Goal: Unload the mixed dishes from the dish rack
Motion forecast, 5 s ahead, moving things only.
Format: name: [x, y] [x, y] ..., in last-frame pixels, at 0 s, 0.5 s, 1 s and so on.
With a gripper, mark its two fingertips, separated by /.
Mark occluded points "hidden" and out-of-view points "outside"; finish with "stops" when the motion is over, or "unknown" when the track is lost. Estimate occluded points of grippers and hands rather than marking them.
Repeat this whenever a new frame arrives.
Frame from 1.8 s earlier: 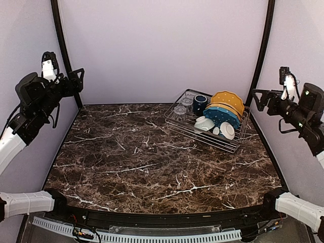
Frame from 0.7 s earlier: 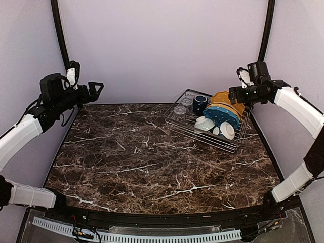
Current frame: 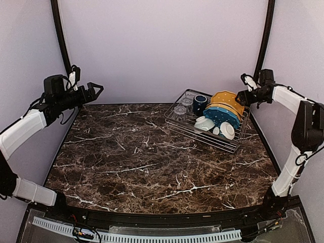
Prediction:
yellow polka-dot plate: [226, 105] [226, 105] [226, 105] [225, 106] [226, 102] [231, 88] [218, 80] [167, 116] [129, 163] [121, 176] [116, 183]
robot's left gripper: [90, 93]/[103, 88] [98, 95]/[110, 90] [97, 96]/[108, 89] [97, 94]/[107, 87] [97, 93]/[106, 86] [97, 94]/[106, 86] [98, 99]/[108, 91] [94, 100]/[105, 91] [93, 101]/[104, 92] [97, 101]/[107, 92] [97, 102]/[108, 92]
robot's right gripper: [236, 99]/[246, 96] [233, 100]/[237, 97] [231, 99]/[235, 96] [231, 99]/[232, 96] [229, 97]/[231, 95] [237, 76]/[239, 74] [236, 71]/[239, 72] [179, 110]/[181, 112] [138, 160]/[140, 160] [122, 169]/[125, 170] [124, 175]/[133, 173]

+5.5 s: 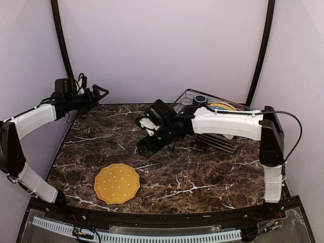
cream plate with bird pattern: [222, 114] hidden [222, 114] [222, 114] [222, 114] [223, 112] [224, 110] [224, 109] [226, 101] [228, 85] [188, 113]
robot's left gripper: [98, 102]/[108, 92] [100, 102]/[109, 92] [101, 102]/[110, 93] [101, 102]/[110, 93] [103, 106]/[112, 97] [105, 109]/[114, 99] [105, 109]/[113, 100] [104, 109]/[113, 100] [104, 108]/[113, 99] stops
robot's right gripper: [139, 154]/[155, 143] [187, 131]/[203, 116] [221, 100]/[236, 89] [225, 101]/[234, 95] [226, 105]/[233, 99] [225, 103]/[231, 98] [227, 106]/[229, 102] [227, 105]/[228, 102] [228, 98]/[229, 95] [236, 80]/[239, 78] [195, 94]/[197, 95]

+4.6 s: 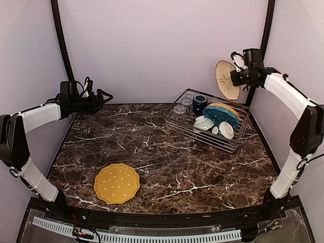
yellow polka-dot plate: [117, 183] [116, 184] [113, 188] [111, 190] stops
cream plate with bird pattern: [228, 80] [173, 126] [139, 156] [129, 169] [122, 177] [122, 177] [113, 186] [111, 189] stops
robot's left gripper: [103, 106]/[112, 97] [101, 105]/[111, 96] [100, 104]/[110, 95] [100, 102]/[109, 93] [98, 100]/[108, 91] [98, 100]/[108, 91] [98, 100]/[108, 91] [94, 98]/[106, 90] [84, 83]/[96, 77] [90, 90]/[102, 88] [93, 93]/[105, 90]
robot's right gripper: [232, 77]/[235, 77] [176, 111]/[179, 112] [143, 155]/[146, 156] [133, 159]/[136, 160] [127, 172]/[130, 172] [125, 169]/[137, 166] [120, 177]/[134, 169] [143, 142]/[159, 127] [193, 106]/[211, 96] [224, 103]/[240, 98] [226, 107]/[236, 104]

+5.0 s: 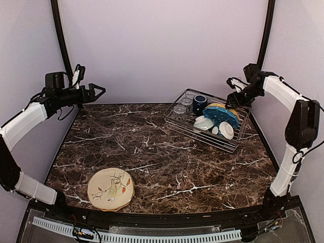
yellow polka-dot plate: [222, 115] [222, 115] [223, 112] [223, 112] [223, 111] [221, 113] [226, 106] [214, 91] [180, 96] [131, 150] [118, 162]
robot's right gripper: [226, 107]/[236, 104] [225, 107]/[234, 103] [234, 116]/[243, 110] [230, 112]/[236, 107] [226, 107]/[228, 104] [225, 107]/[227, 104] [228, 100]/[229, 97] [231, 80]/[234, 77] [189, 92]/[191, 92] [140, 144]/[142, 144] [126, 155]/[127, 155]

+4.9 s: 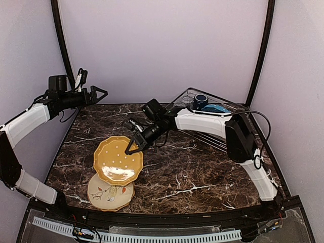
yellow polka-dot plate: [118, 160] [115, 175] [114, 176] [112, 181] [111, 183] stops
blue polka-dot plate: [219, 117] [219, 117] [219, 117] [219, 117] hidden hidden [219, 117] [219, 117] [219, 117] [221, 110] [222, 97]
robot's right gripper: [126, 153]/[128, 153] [121, 169]/[123, 169] [120, 168]/[123, 167] [120, 177]/[125, 170] [119, 166]/[127, 155] [149, 129]/[160, 118] [207, 111]/[220, 102] [218, 116]/[224, 110] [220, 113]/[223, 109] [222, 109]/[224, 106] [227, 90]/[230, 87]

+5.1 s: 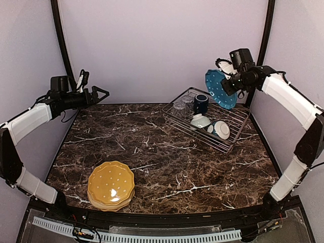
blue polka-dot plate: [221, 89] [179, 109] [133, 142] [117, 164] [111, 176] [111, 178] stops
robot's left gripper: [99, 99]/[108, 94] [99, 99]/[109, 94] [99, 99]/[109, 94] [99, 100]/[109, 94] [99, 99]/[108, 93] [99, 98]/[108, 92] [100, 99]/[109, 92] [100, 99]/[109, 92] [101, 101]/[110, 94] [102, 104]/[111, 97] [102, 105]/[111, 98]
robot's right gripper: [224, 86]/[228, 84] [184, 106]/[187, 107] [138, 138]/[140, 139] [123, 159]/[125, 158] [116, 170]/[118, 170] [115, 170]/[121, 167] [119, 171]/[127, 164] [137, 147]/[150, 139] [183, 109]/[199, 109] [196, 97]/[210, 99] [195, 104]/[204, 106]

